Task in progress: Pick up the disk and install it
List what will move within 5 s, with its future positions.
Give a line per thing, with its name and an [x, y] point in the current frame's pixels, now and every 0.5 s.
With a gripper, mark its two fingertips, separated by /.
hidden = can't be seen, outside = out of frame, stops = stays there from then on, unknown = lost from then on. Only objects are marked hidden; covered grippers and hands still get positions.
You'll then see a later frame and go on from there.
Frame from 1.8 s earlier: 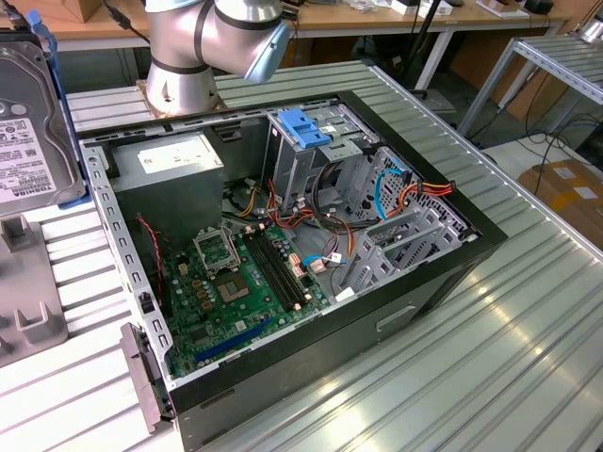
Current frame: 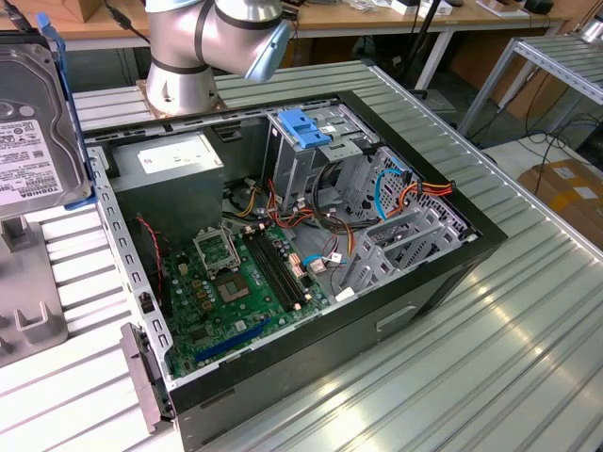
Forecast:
hard disk in blue caddy: [5, 127] [6, 128] [7, 129] [8, 130] [9, 130] [10, 131] [12, 132] [14, 133] [16, 133] stops

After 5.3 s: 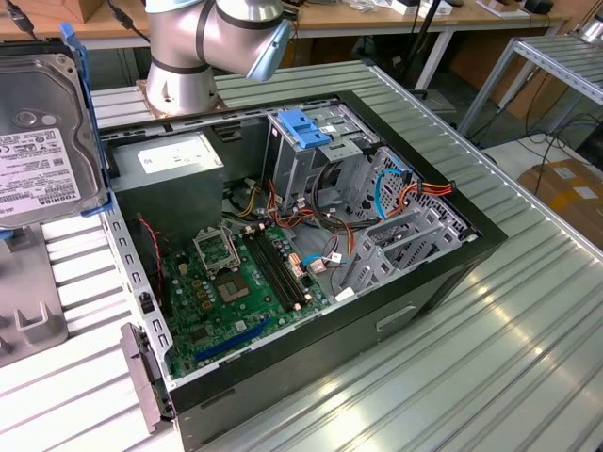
hard disk in blue caddy: [20, 136] [21, 136] [22, 137] [23, 137] [25, 138] [27, 138] [28, 139] [30, 139] stops

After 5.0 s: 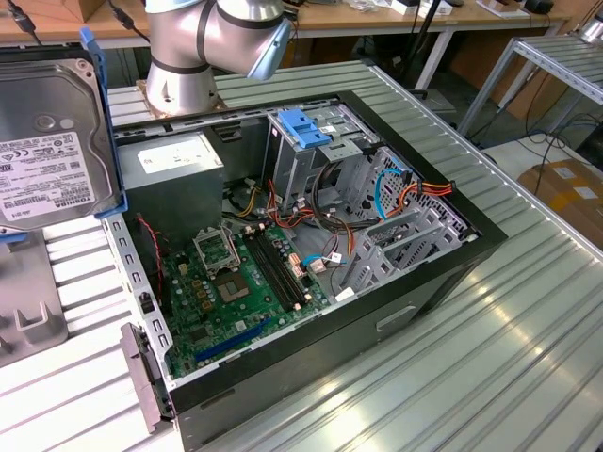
hard disk in blue caddy: [35, 140] [37, 141] [39, 142] [41, 142] [42, 143] [43, 144] [45, 145] [48, 145] [51, 146] [54, 147] [58, 147]

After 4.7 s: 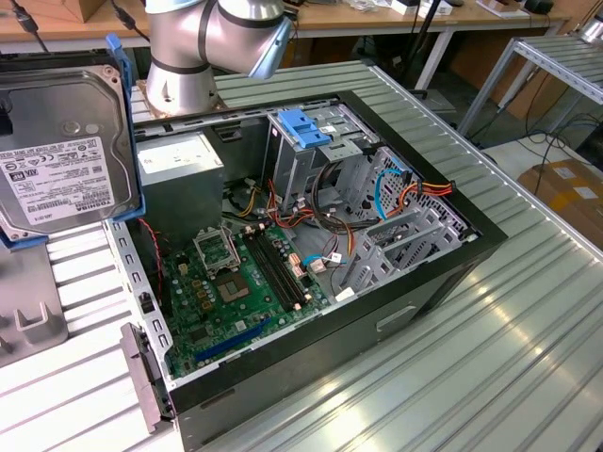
hard disk in blue caddy: [56, 147] [59, 147] [63, 148] [67, 148] [72, 149] [76, 149] [79, 149] [83, 149] [85, 149] [88, 150] [90, 150]
gripper: outside outside/[1, 138] [1, 111]/[7, 139] [6, 112]/[12, 139] [13, 112]/[19, 139] [18, 112]/[24, 139] [22, 112]/[28, 139] [25, 112]/[32, 139] [29, 112]/[37, 139] [32, 113]/[40, 140] [35, 114]/[42, 140]

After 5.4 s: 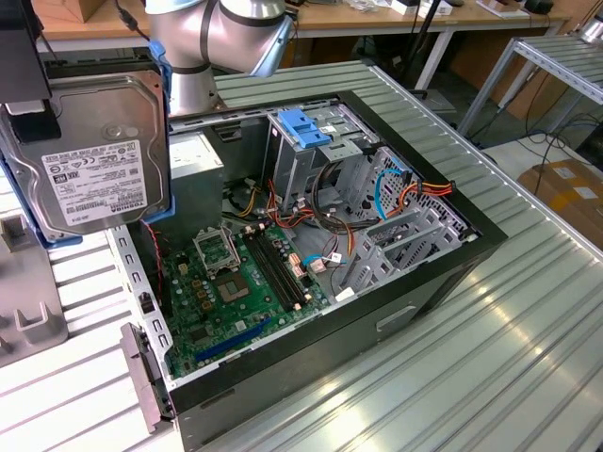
hard disk in blue caddy: [92, 151] [95, 151] [97, 152] [99, 152] [101, 153] [104, 153] [106, 154] [109, 155] [112, 155] [115, 155] [123, 158]
gripper: [37, 114]/[44, 141] [39, 115]/[47, 142] [42, 115]/[50, 142] [45, 116]/[53, 143] [48, 117]/[56, 144] [50, 117]/[59, 144] [53, 118]/[62, 145] [57, 119]/[66, 146] [60, 119]/[69, 146] [65, 120]/[74, 147] [78, 124]/[88, 151]

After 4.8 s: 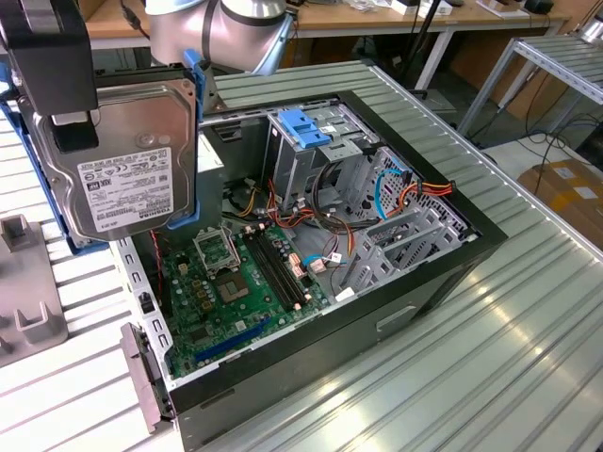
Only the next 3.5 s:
hard disk in blue caddy: [122, 157] [126, 159] [130, 159] [132, 159] [134, 160] [136, 161] [139, 161] [141, 162]
gripper: [73, 122]/[83, 149] [80, 124]/[90, 151] [82, 124]/[92, 152] [85, 125]/[95, 152] [87, 126]/[98, 153] [90, 127]/[101, 154] [93, 128]/[104, 155] [97, 129]/[108, 156]

